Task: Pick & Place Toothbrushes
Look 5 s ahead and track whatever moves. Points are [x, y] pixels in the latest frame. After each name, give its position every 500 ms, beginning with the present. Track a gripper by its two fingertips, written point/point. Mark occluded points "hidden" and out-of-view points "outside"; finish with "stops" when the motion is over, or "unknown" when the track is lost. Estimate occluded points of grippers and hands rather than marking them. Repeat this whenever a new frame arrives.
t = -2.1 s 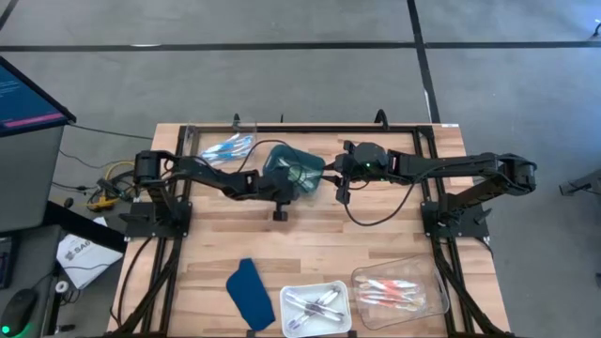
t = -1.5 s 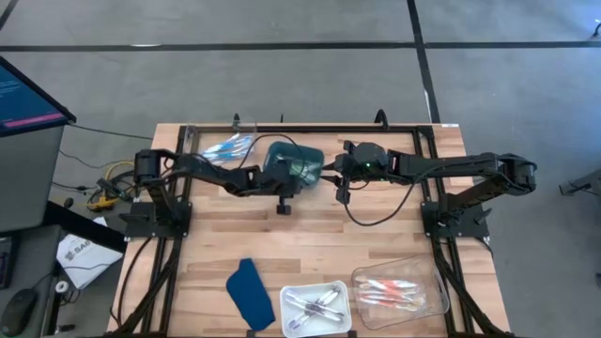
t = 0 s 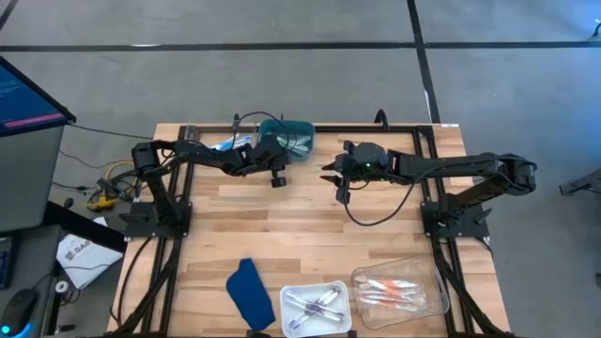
clear container with orange toothbrushes: [399, 292] [399, 292] [399, 292] [399, 292] [399, 293] [400, 299] [401, 304] stops
robot's left gripper: [289, 159]/[289, 159] [292, 172]/[292, 172] [302, 206]/[302, 206] [301, 223]/[301, 223] [300, 230]/[300, 230] [301, 231]/[301, 231] [301, 231]/[301, 231] [301, 231]/[301, 231] [300, 239]/[300, 239] [281, 258]/[281, 258] [267, 289]/[267, 289]
robot's right gripper: [320, 176]/[322, 169] [321, 177]/[322, 170] [331, 187]/[332, 180] [362, 229]/[364, 223] [370, 252]/[373, 246] [392, 254]/[397, 249] [401, 267]/[406, 262] [402, 276]/[407, 271] [387, 263]/[391, 258] [346, 250]/[348, 244] [340, 254]/[341, 248]

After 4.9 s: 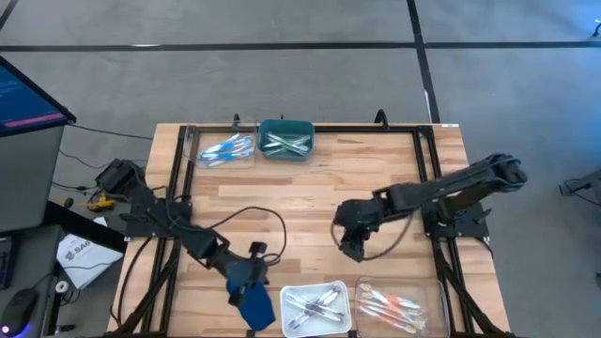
robot's left gripper: [268, 284]/[268, 284] [273, 304]/[273, 304] [281, 303]/[281, 303] [285, 300]/[285, 300] [288, 298]/[288, 298] [286, 299]/[286, 299] [281, 280]/[281, 280] [272, 258]/[272, 258] [261, 245]/[261, 245] stops
robot's right gripper: [340, 249]/[341, 243] [339, 264]/[340, 258] [338, 272]/[339, 266] [338, 273]/[339, 267] [338, 273]/[339, 267] [336, 265]/[336, 258] [338, 246]/[337, 238] [337, 239]/[337, 231] [334, 240]/[333, 233] [344, 234]/[343, 226] [357, 224]/[356, 217]

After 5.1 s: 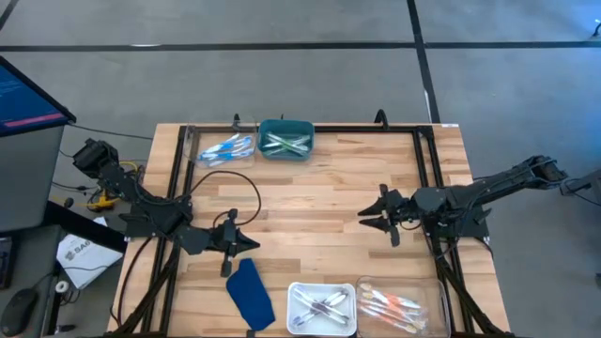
robot's left gripper: [260, 246]/[260, 246] [260, 246]/[260, 246] [260, 246]/[260, 246] [259, 245]/[259, 245] [261, 239]/[261, 239] [253, 217]/[253, 217] [237, 207]/[237, 207] [238, 196]/[238, 196] [239, 195]/[239, 195] [240, 209]/[240, 209] [240, 212]/[240, 212]
robot's right gripper: [359, 222]/[358, 215] [364, 212]/[363, 205] [372, 208]/[371, 201] [376, 205]/[376, 198] stops

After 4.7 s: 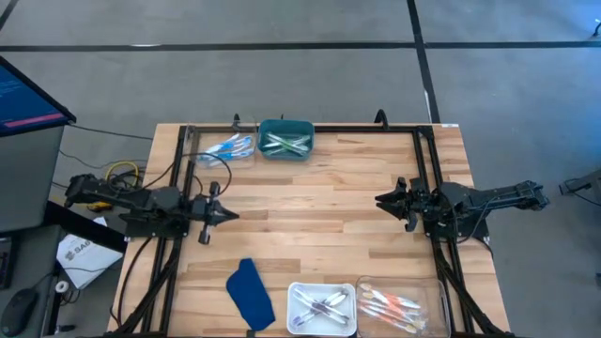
robot's left gripper: [239, 216]/[239, 216] [241, 207]/[241, 207] [241, 215]/[241, 215] [242, 205]/[242, 205] stops

